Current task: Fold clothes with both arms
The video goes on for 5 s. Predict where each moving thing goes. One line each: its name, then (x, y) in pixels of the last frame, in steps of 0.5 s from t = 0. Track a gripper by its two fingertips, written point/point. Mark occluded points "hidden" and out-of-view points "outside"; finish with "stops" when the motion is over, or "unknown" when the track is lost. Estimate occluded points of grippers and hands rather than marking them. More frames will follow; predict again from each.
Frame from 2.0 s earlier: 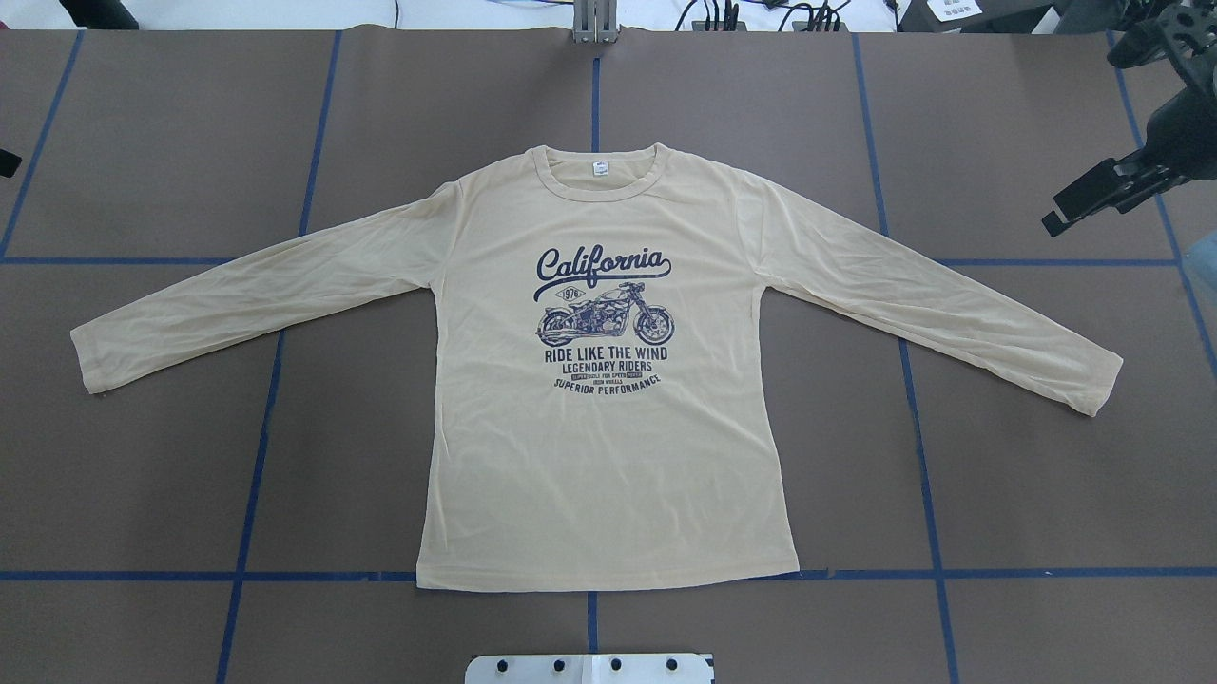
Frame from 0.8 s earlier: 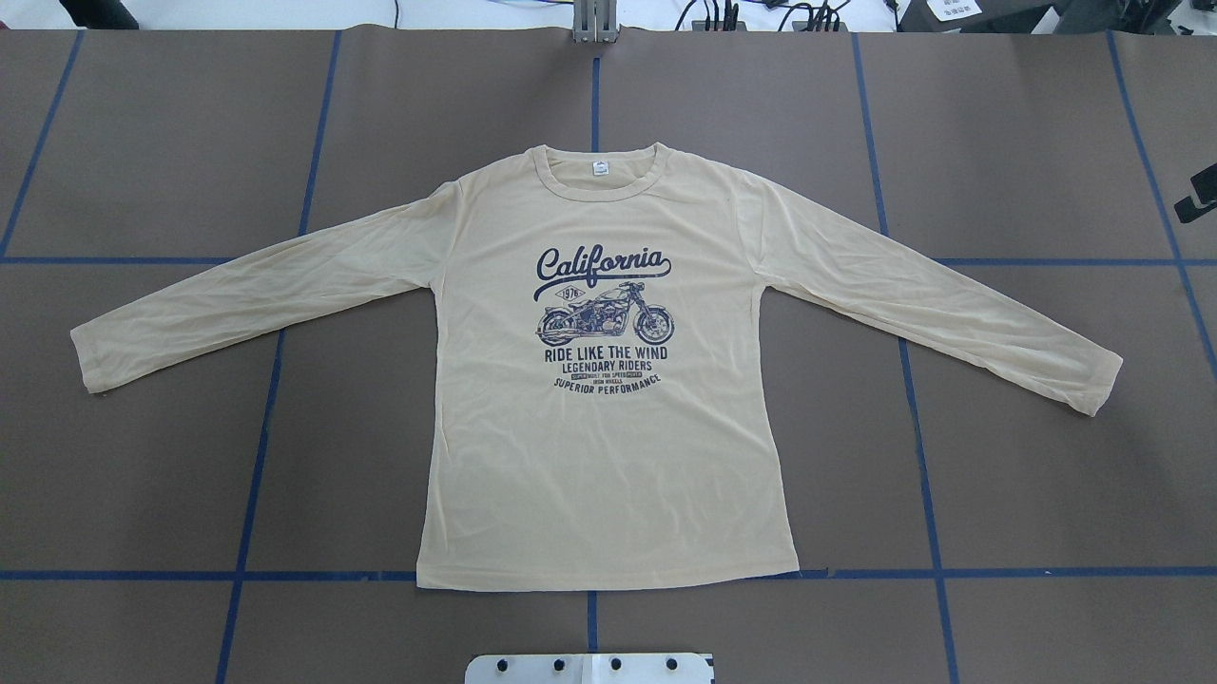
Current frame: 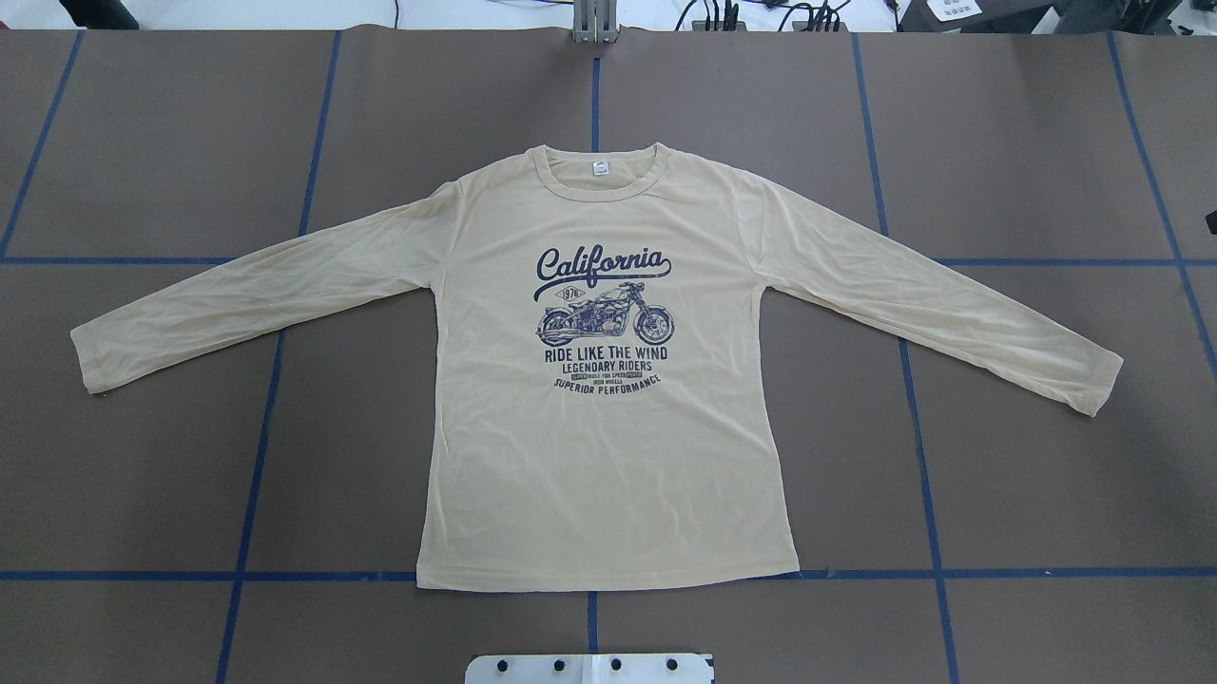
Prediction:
cream long-sleeve printed shirt: (597, 357) (597, 357) (597, 357) (597, 357) (597, 357) (597, 357) (595, 357) (586, 359) (569, 362) stops
robot's left gripper: outside outside outside outside outside outside outside outside outside/(2, 167) outside/(10, 164) outside/(52, 194)
robot's right gripper: (1211, 228)/outside (1164, 261)/outside (1100, 305)/(1160, 312) (1088, 339)/(1146, 347) (1098, 357)/(1152, 366) (1106, 362)/(1128, 366) (1092, 358)/(1092, 358) (924, 267)/(925, 267) (688, 172)/(688, 172) (516, 149)/(516, 150) (414, 159)/(436, 166)

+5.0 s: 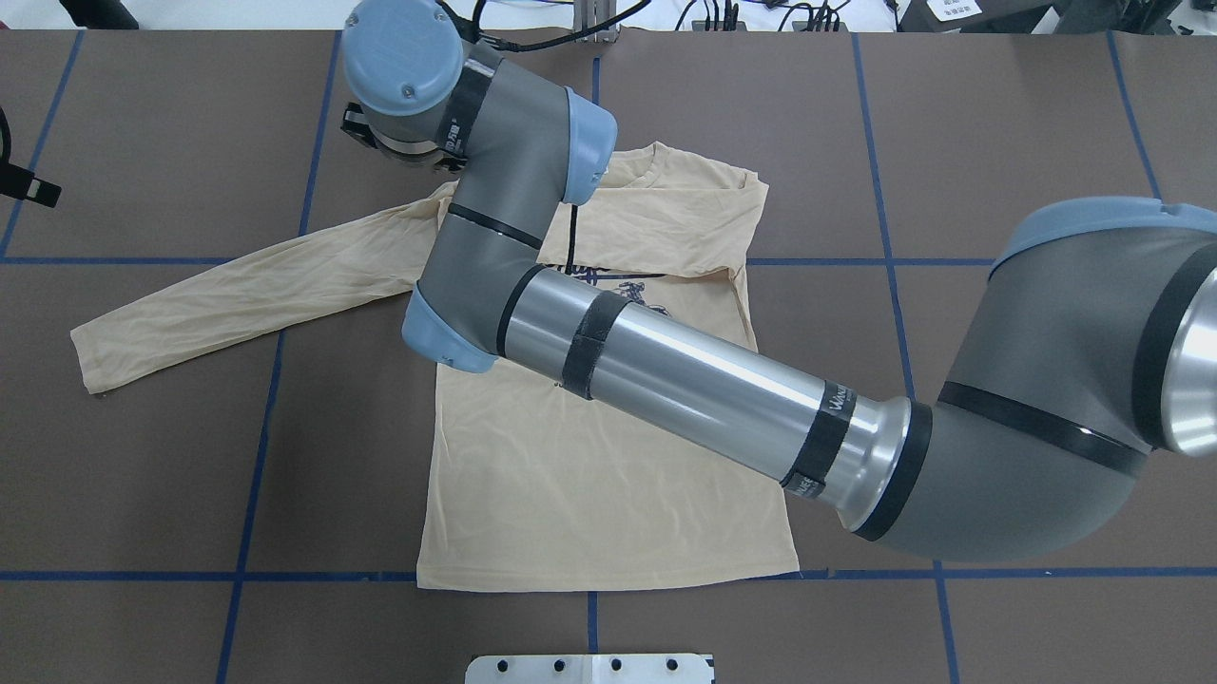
cream long-sleeve printed shirt: (561, 365) (561, 365) (561, 365) (561, 365) (561, 365) (561, 365) (561, 365) (561, 365) (562, 363) (571, 363) (589, 367)
robot's left gripper: outside/(54, 197) (15, 227)/(76, 243) (28, 272)/(86, 283) (74, 316)/(124, 327) (80, 329)/(123, 339) (68, 338)/(111, 348) (69, 341)/(110, 349) (77, 342)/(98, 346) (100, 292)/(100, 292) (279, 233)/(279, 233) (528, 197)/(528, 197)
robot's right gripper: (404, 156)/(432, 165) (362, 123)/(442, 154) (585, 115)/(655, 150) (739, 124)/(807, 160) (763, 130)/(833, 166) (768, 130)/(838, 167) (774, 128)/(844, 165) (776, 121)/(847, 159) (794, 132)/(864, 169) (856, 160)/(927, 191) (989, 176)/(1065, 188)

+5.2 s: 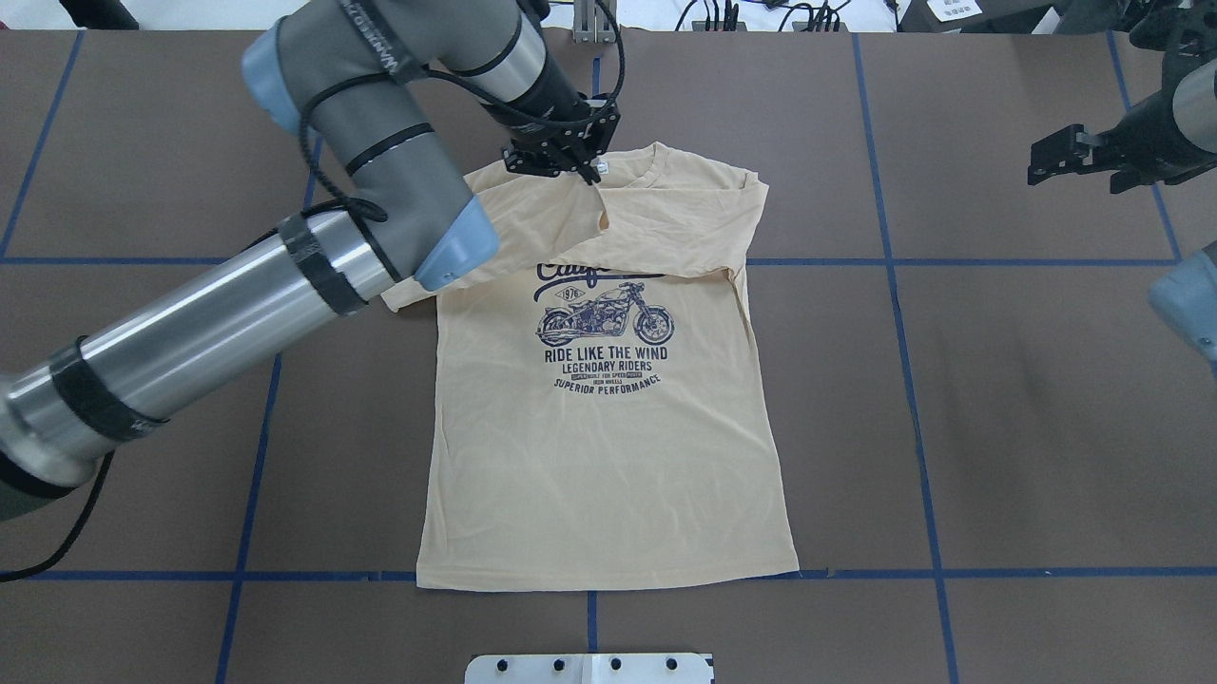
robot's left gripper: (590, 180)/(590, 179) (680, 163)/(681, 162) (716, 180)/(731, 172) (699, 192)/(755, 160) (571, 238)/(625, 211) (475, 254)/(528, 234) (463, 256)/(516, 237) (458, 259)/(511, 239) (456, 259)/(509, 240) (456, 259)/(509, 240) (444, 285)/(496, 264)
robot's right gripper: (1028, 178)/(1105, 185) (1065, 183)/(1143, 188) (1088, 189)/(1167, 196) (1064, 195)/(1142, 206) (875, 300)/(943, 332) (775, 474)/(833, 517) (767, 514)/(823, 557) (756, 534)/(812, 576) (760, 539)/(813, 579) (770, 550)/(795, 570) (778, 560)/(780, 561)

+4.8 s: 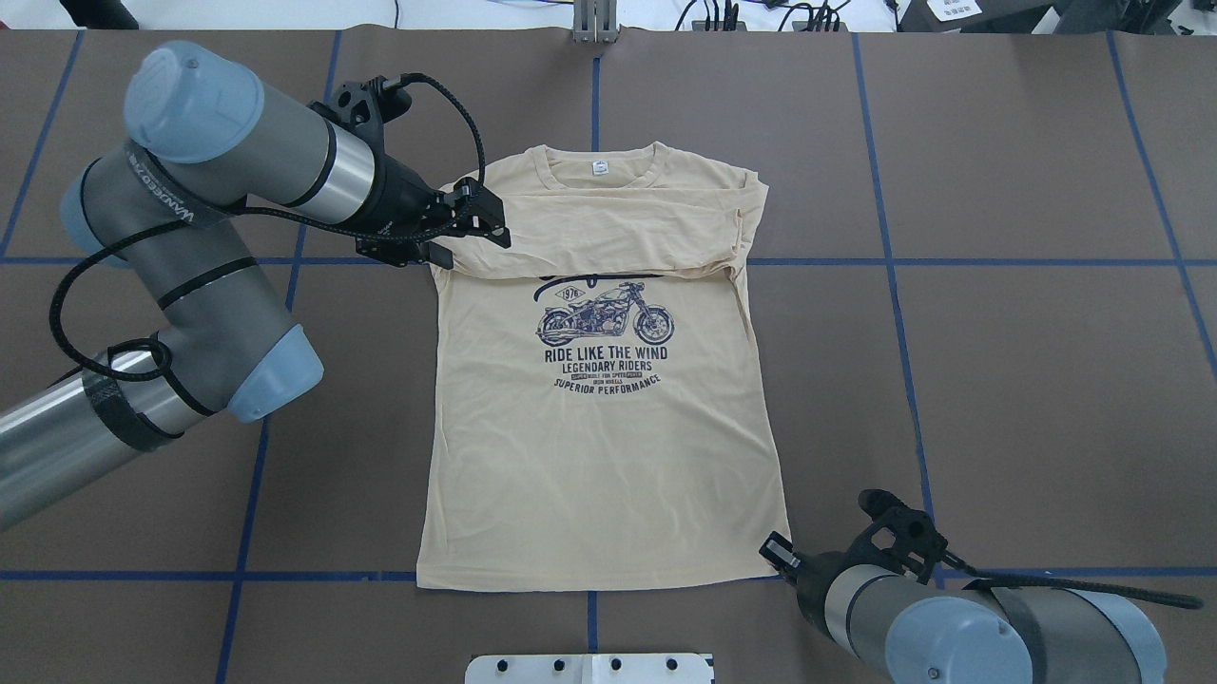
cream long-sleeve printed shirt: (599, 371) (599, 371) (599, 371) (599, 371) (599, 371) (599, 371) (599, 370) (599, 359) (599, 344) (597, 284) (592, 256)
robot's left gripper: (453, 261)/(506, 242) (428, 371)/(480, 348) (411, 514)/(467, 487) (400, 559)/(449, 533) (398, 577)/(441, 555) (405, 589)/(440, 571) (425, 583)/(425, 583) (439, 589)/(440, 589) (453, 479)/(453, 479) (433, 279)/(433, 279) (406, 169)/(407, 169)
robot's right gripper: (780, 561)/(782, 563) (776, 557)/(777, 558) (773, 552)/(774, 553) (772, 552)/(773, 553) (772, 552)/(772, 553) (771, 553)/(772, 554) (771, 553)/(772, 554) (774, 550)/(775, 551) (763, 456)/(764, 457) (763, 252)/(765, 252) (747, 149)/(748, 150)

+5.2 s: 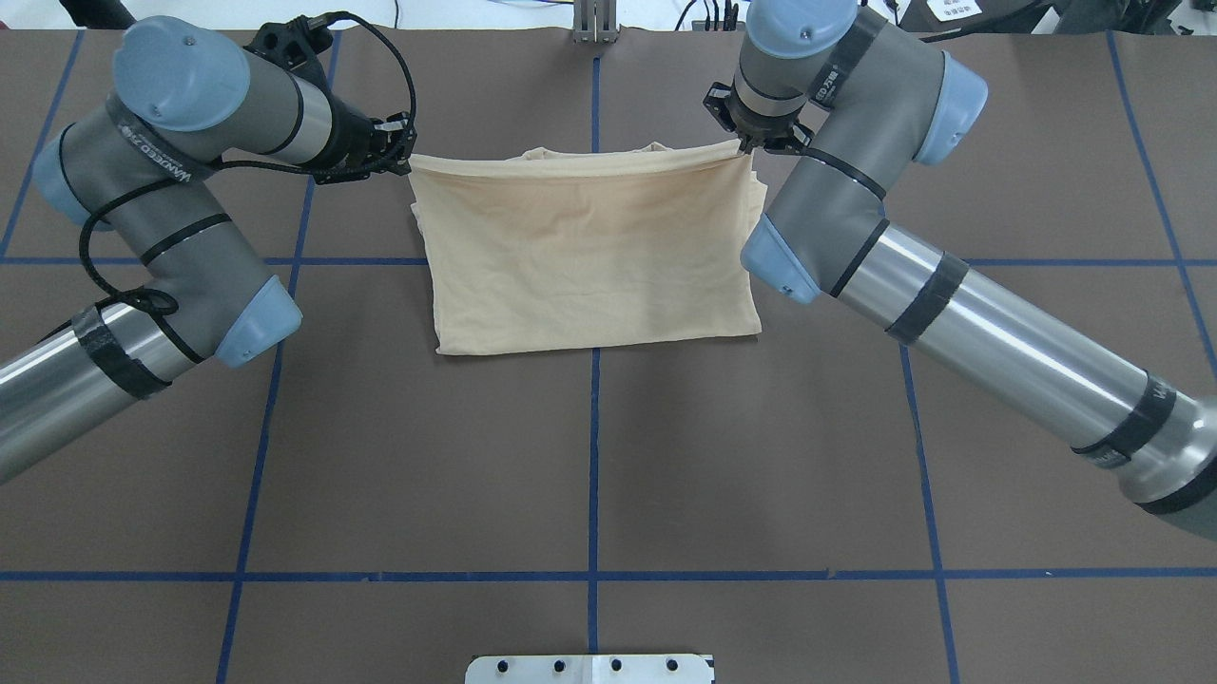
cream long-sleeve printed shirt: (590, 251) (590, 248) (591, 245) (591, 243) (591, 243) (591, 243) (591, 243) (592, 244) (599, 258) (662, 373) (698, 466)
robot's left gripper: (413, 153)/(413, 152) (434, 131)/(434, 131) (432, 140)/(433, 139) (431, 142)/(437, 139) (425, 137)/(442, 129) (411, 151)/(429, 144) (408, 153)/(426, 146) (407, 153)/(425, 146) (408, 152)/(426, 146) (438, 157)/(456, 148) (481, 226)/(504, 213)
robot's right gripper: (745, 139)/(746, 140) (743, 147)/(744, 147) (738, 149)/(739, 149) (707, 127)/(730, 136) (705, 141)/(753, 172) (726, 230)/(770, 270) (736, 272)/(776, 310) (737, 301)/(753, 317) (754, 331)/(755, 332) (761, 539)/(762, 540) (776, 661)/outside

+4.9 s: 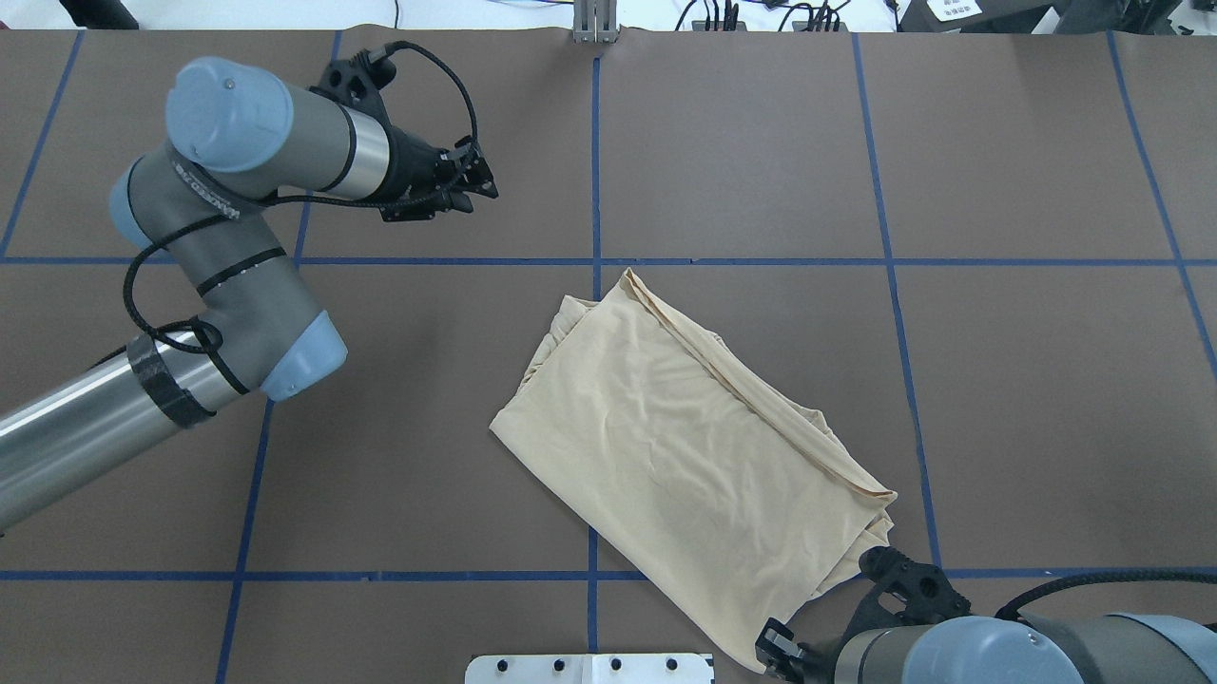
cream long-sleeve printed shirt: (698, 466) (698, 466) (698, 466) (698, 466) (698, 466) (693, 462) (646, 423) (564, 343) stops
robot's left gripper: (472, 204)/(493, 191) (484, 354)/(515, 338) (474, 436)/(508, 419) (487, 442)/(520, 425) (494, 441)/(524, 426) (511, 426)/(511, 426) (495, 296)/(495, 296) (455, 161)/(459, 159) (402, 151)/(430, 137) (381, 149)/(410, 135) (378, 146)/(406, 131)
robot's right gripper: (777, 665)/outside (773, 532)/(842, 594) (759, 397)/(818, 457) (760, 387)/(818, 446) (763, 384)/(821, 442) (764, 384)/(822, 442) (763, 386)/(821, 444) (706, 404)/(763, 460) (637, 443)/(681, 508) (608, 434)/(637, 503) (607, 436)/(635, 504)

